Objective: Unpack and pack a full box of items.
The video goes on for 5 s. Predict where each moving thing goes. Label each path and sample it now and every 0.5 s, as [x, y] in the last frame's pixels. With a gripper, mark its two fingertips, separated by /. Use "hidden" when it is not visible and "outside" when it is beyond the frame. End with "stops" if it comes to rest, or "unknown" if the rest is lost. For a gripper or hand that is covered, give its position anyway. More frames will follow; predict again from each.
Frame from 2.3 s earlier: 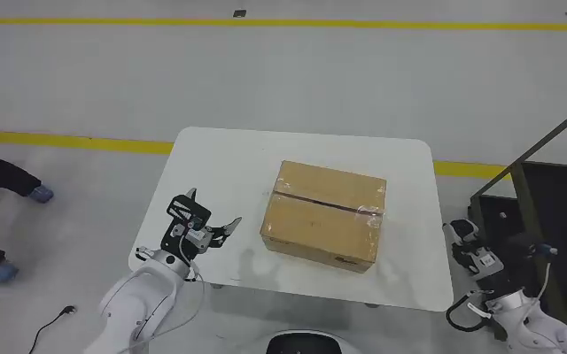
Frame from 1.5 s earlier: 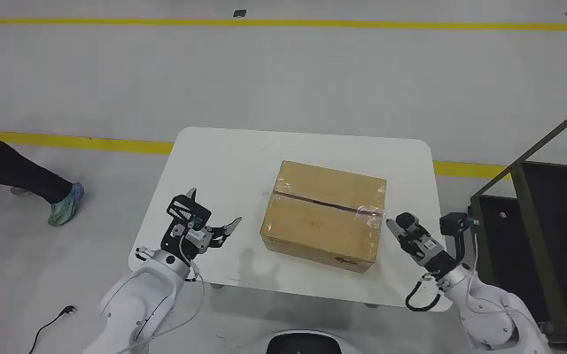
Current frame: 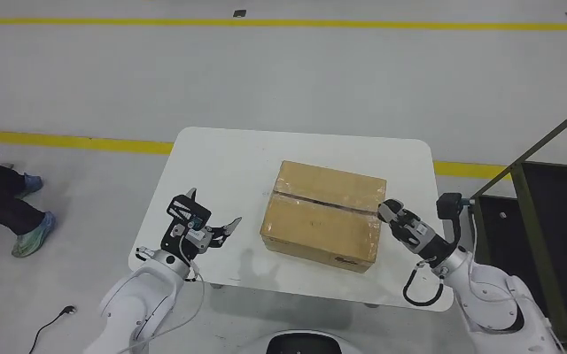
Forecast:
clear packing tape strip: [327, 204] [327, 204] [327, 204] [327, 204] [327, 204] [327, 204] [327, 204] [327, 204] [319, 202] [307, 198] [281, 185]
robot's left gripper: [190, 189]/[242, 221] [221, 182]/[271, 222] [226, 181]/[275, 222] [266, 175]/[308, 223] [289, 177]/[326, 225] [287, 179]/[322, 219] [303, 184]/[318, 200] [299, 181]/[326, 213] [309, 185]/[317, 194] [298, 184]/[298, 184] [266, 167]/[267, 167]
robot's right gripper: [377, 205]/[377, 204] [380, 198]/[380, 198] [382, 197]/[382, 197] [363, 196]/[364, 196] [356, 188]/[356, 188] [355, 184]/[356, 184] [356, 186]/[356, 185] [357, 183]/[357, 183] [351, 186]/[351, 186] [357, 189]/[374, 179] [378, 194]/[394, 189]

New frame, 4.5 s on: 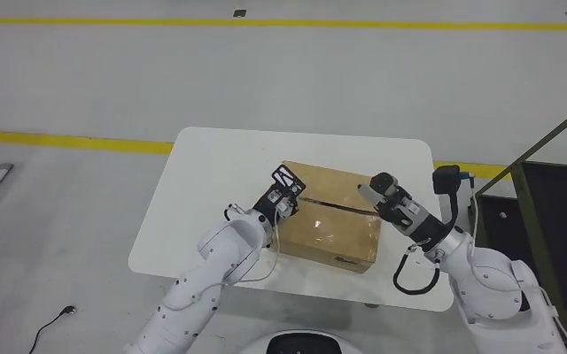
clear packing tape strip: [307, 198] [281, 185] [278, 181] [263, 172] [250, 167] [241, 169] [236, 170] hidden hidden hidden hidden
robot's left gripper: [298, 184]/[298, 184] [266, 167]/[267, 167] [230, 156]/[274, 178] [209, 156]/[259, 172] [200, 155]/[250, 166] [194, 152]/[244, 173] [193, 146]/[235, 186] [191, 143]/[219, 189] [191, 140]/[218, 185] [252, 159]/[291, 205] [265, 163]/[304, 211]
robot's right gripper: [357, 189]/[374, 179] [378, 194]/[394, 189] [369, 198]/[386, 195] [362, 202]/[379, 199] [356, 203]/[374, 200] [359, 198]/[369, 197] [360, 197]/[368, 196] [359, 196]/[366, 195] [359, 193]/[367, 192] [376, 208]/[394, 198] [370, 223]/[408, 198]

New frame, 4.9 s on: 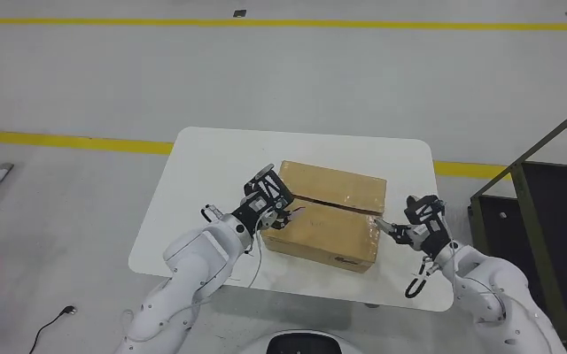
brown cardboard box: [323, 216] [323, 216] [326, 211] [328, 210] [328, 209] [328, 209] [328, 209] [328, 209] [326, 208] [321, 204] [322, 205]
robot's left gripper: [265, 163]/[304, 211] [265, 163]/[304, 211] [265, 163]/[304, 211] [265, 163]/[304, 211] [265, 163]/[304, 211] [265, 163]/[304, 211] [293, 170]/[323, 224] [304, 160]/[325, 210] [299, 158]/[312, 198] [305, 174]/[306, 175] [308, 177]/[308, 177]
robot's right gripper: [373, 224]/[411, 199] [359, 212]/[394, 187] [359, 190]/[387, 171] [372, 167]/[373, 167] [368, 157]/[368, 157] [379, 160]/[405, 152] [420, 188]/[421, 188] [407, 198]/[407, 198] stops

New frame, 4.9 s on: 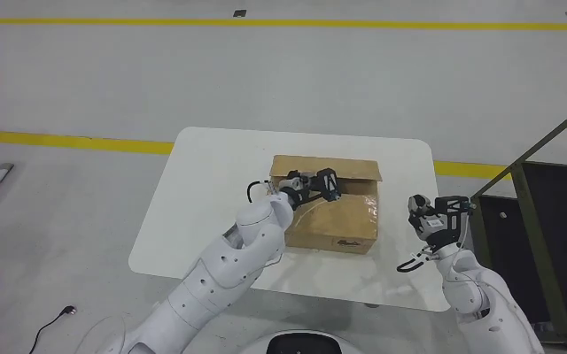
brown cardboard box: [322, 204] [322, 205] [322, 205] [322, 205] [324, 206] [323, 219] [321, 227] [329, 229] stops
robot's left gripper: [308, 174]/[308, 175] [304, 188]/[304, 189] [241, 161]/[269, 189] [251, 198]/[251, 199] [265, 214]/[265, 215] [267, 230]/[268, 230] [239, 209]/[262, 241] [247, 179]/[281, 224] [252, 167]/[287, 213] [304, 180]/[322, 231] [298, 171]/[309, 218]
robot's right gripper: [409, 197]/[409, 197] [410, 195]/[411, 195] [397, 195]/[397, 195] [387, 199]/[387, 199] [374, 212]/[374, 212] [370, 226]/[370, 226] [372, 234]/[386, 229] [394, 221]/[413, 217] [397, 216]/[416, 212] [402, 215]/[422, 211] [402, 214]/[423, 209]

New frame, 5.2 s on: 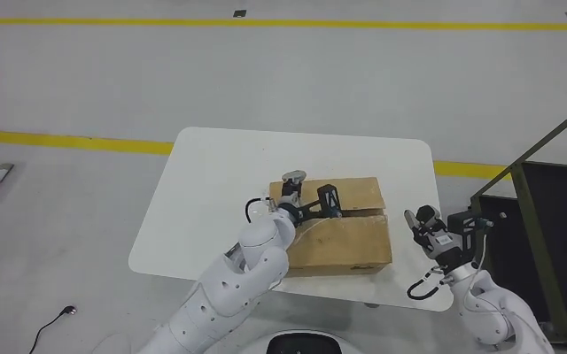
brown cardboard box: [330, 227] [329, 222] [328, 217] [328, 212] stops
robot's left gripper: [295, 168]/[307, 212] [300, 166]/[307, 187] [293, 120]/[314, 164] [287, 114]/[305, 156] [291, 116]/[310, 157] [290, 120]/[317, 165] [276, 162]/[307, 212] [278, 168]/[309, 219] [266, 187]/[294, 232] [266, 189]/[295, 232] [271, 206]/[299, 245]
robot's right gripper: [401, 213]/[422, 208] [403, 210]/[424, 206] [408, 209]/[429, 205] [408, 209]/[428, 205] [406, 208]/[427, 204] [405, 206]/[425, 199] [393, 226]/[412, 204] [404, 217]/[435, 200] [404, 224]/[435, 207] [400, 226]/[431, 209] [394, 230]/[425, 214]

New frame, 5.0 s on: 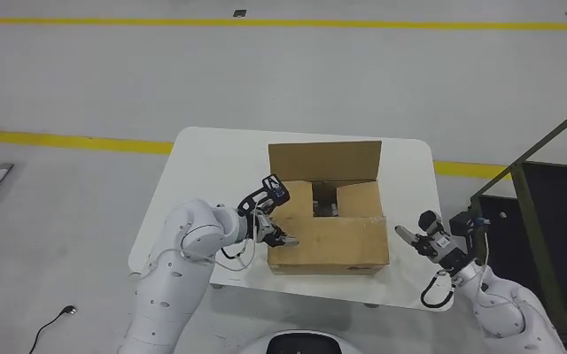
brown cardboard box: [328, 212] [328, 212] [329, 213] [330, 214] [330, 214] [330, 223] [332, 227] [332, 228] [326, 229] [315, 230] [304, 232]
robot's left gripper: [271, 206]/[299, 245] [271, 212]/[298, 249] [276, 216]/[298, 258] [288, 232]/[299, 290] [288, 252]/[283, 320] [266, 230]/[269, 288] [262, 220]/[274, 273] [262, 220]/[275, 273] [264, 222]/[277, 275] [258, 211]/[281, 257] [256, 203]/[288, 240]
robot's right gripper: [394, 230]/[425, 214] [391, 234]/[420, 218] [399, 222]/[427, 214] [408, 215]/[434, 206] [387, 222]/[387, 222] [371, 260]/[371, 260] [359, 277]/[359, 276] [397, 235]/[397, 234] [403, 228]/[403, 228] [362, 242]/[363, 242] [386, 225]/[387, 224]

